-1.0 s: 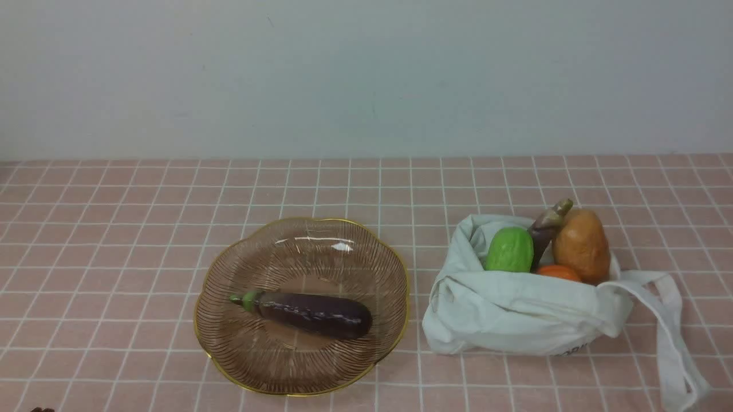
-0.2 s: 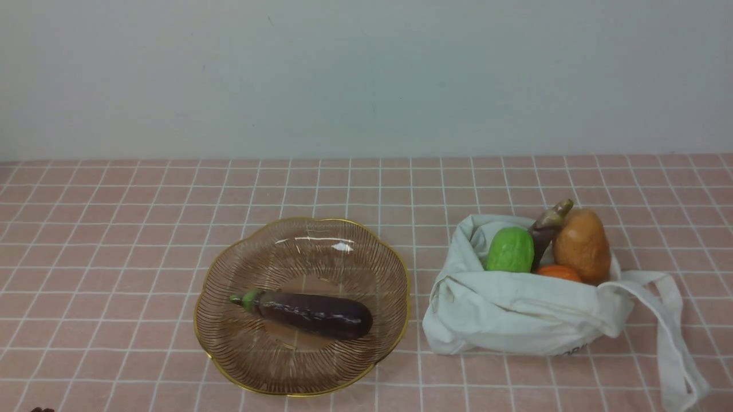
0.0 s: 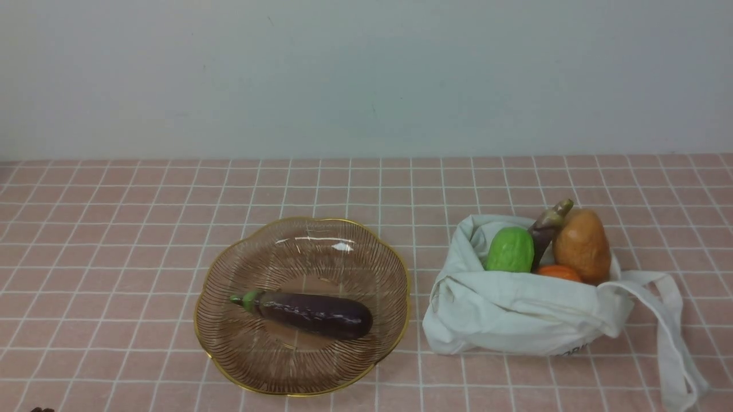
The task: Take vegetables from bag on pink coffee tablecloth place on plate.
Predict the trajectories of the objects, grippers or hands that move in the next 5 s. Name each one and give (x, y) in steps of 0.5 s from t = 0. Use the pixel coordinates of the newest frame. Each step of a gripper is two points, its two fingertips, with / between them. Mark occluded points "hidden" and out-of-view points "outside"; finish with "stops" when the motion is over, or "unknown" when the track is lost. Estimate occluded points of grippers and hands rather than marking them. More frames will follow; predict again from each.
brown potato: (582, 246) (582, 246) (582, 246) (582, 246) (582, 246) (589, 241) (622, 183) (582, 232) (581, 228) stops
white cloth bag: (547, 302) (547, 302) (547, 302) (547, 302) (547, 302) (547, 301) (590, 268) (583, 290) stops
green gourd: (508, 254) (508, 254) (508, 254) (508, 254) (507, 254) (504, 255) (523, 253) (531, 253) stops
orange vegetable: (557, 279) (557, 279) (557, 279) (557, 279) (557, 279) (555, 279) (582, 262) hidden hidden hidden hidden
black gripper: outside outside outside (615, 221)/(607, 190) (555, 237)/(565, 206) (559, 235)/(568, 204) (589, 179)/(608, 147) (551, 225)/(565, 192) (550, 220)/(566, 186) stops

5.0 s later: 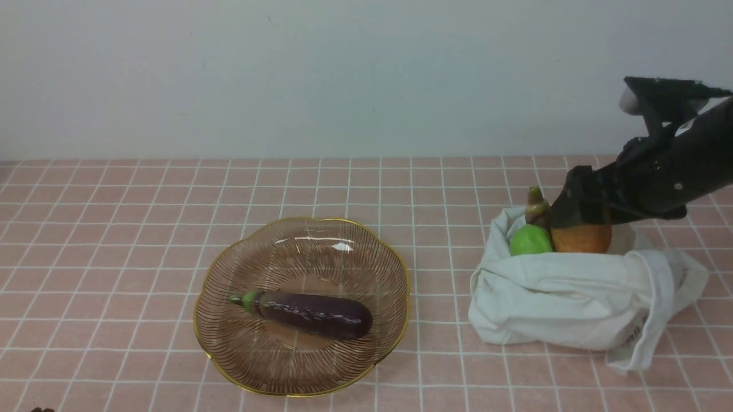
brown potato: (581, 223) (564, 207) (423, 224) (340, 248) (337, 268) stops
black gripper: (551, 216)/(567, 183) (538, 199)/(558, 167) (400, 223)/(417, 192) (316, 246)/(328, 216) (316, 236)/(323, 203) outside outside outside outside outside outside

